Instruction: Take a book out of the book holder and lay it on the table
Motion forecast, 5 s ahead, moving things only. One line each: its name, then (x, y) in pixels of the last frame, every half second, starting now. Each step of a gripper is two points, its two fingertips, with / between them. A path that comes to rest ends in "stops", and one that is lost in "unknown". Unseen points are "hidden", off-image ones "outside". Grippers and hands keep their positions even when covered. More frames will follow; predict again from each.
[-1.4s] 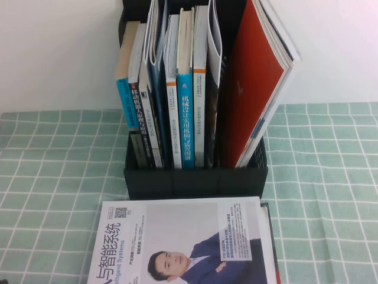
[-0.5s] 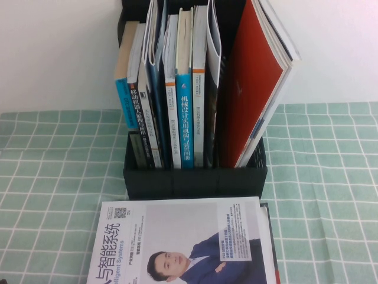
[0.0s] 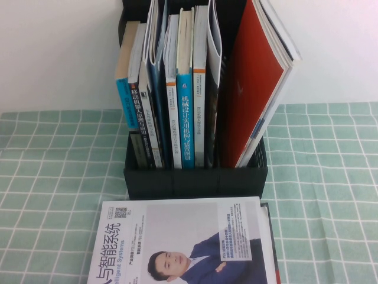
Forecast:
red-covered book: (252, 84) (252, 84) (252, 84) (252, 84) (252, 84) (252, 84) (252, 84) (252, 84) (252, 84) (252, 84) (239, 85)
thin white magazine: (261, 84) (261, 84) (261, 84) (261, 84) (261, 84) (261, 84) (261, 84) (261, 84) (261, 84) (261, 84) (249, 85)
robot's left gripper: outside outside outside outside outside outside outside (194, 86)/(194, 86) (336, 61)/(336, 61) (334, 59)/(334, 59) (290, 58)/(290, 58)
robot's right gripper: outside outside outside outside outside outside outside outside outside (374, 101)/outside (342, 114)/(359, 105)

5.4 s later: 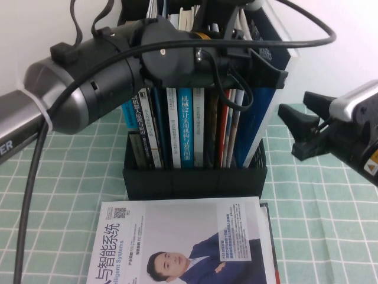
blue and white catalogue book: (265, 84) (265, 84) (266, 84) (272, 82) (308, 62) (310, 73) (252, 136) (215, 187) (194, 182) (175, 186) (169, 215)
red-covered book: (225, 86) (221, 86) (221, 86) (225, 85) (229, 85) (237, 84) (252, 85) (258, 85) stops
thin white magazine: (237, 86) (232, 86) (232, 86) (243, 86) (247, 85) (255, 85) (270, 87) (276, 88) stops
robot's left gripper: (275, 49)/(275, 49) (272, 50)/(272, 50) (271, 50)/(271, 50) (281, 44)/(281, 44) outside outside outside (53, 123)/(53, 124) stops
robot's right gripper: (284, 108)/(306, 98) (266, 118)/(286, 106) (265, 96)/(279, 88) (278, 86)/(284, 83) outside outside (285, 105)/(287, 87) (172, 184)/(171, 172) (149, 144)/(149, 133) (126, 187)/(124, 176) (110, 217)/(109, 207)

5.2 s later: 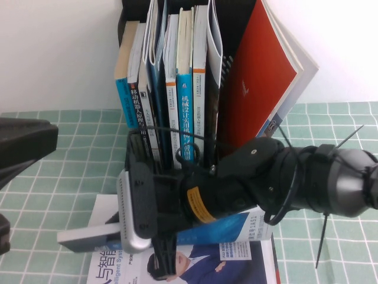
blue and white catalogue book: (169, 226) (171, 238) (172, 249) stops
robot's left gripper: (53, 125)/(53, 125) (54, 126)/(54, 126) (47, 85)/(47, 85) outside outside (71, 127)/(71, 127) (95, 154)/(95, 154) (96, 157)/(96, 157) (59, 151)/(59, 151) outside outside
robot's right gripper: (110, 238)/(109, 229) (107, 279)/(106, 252) (119, 190)/(119, 176) (363, 5)/(363, 5) (337, 221)/(337, 221) outside outside outside outside stops

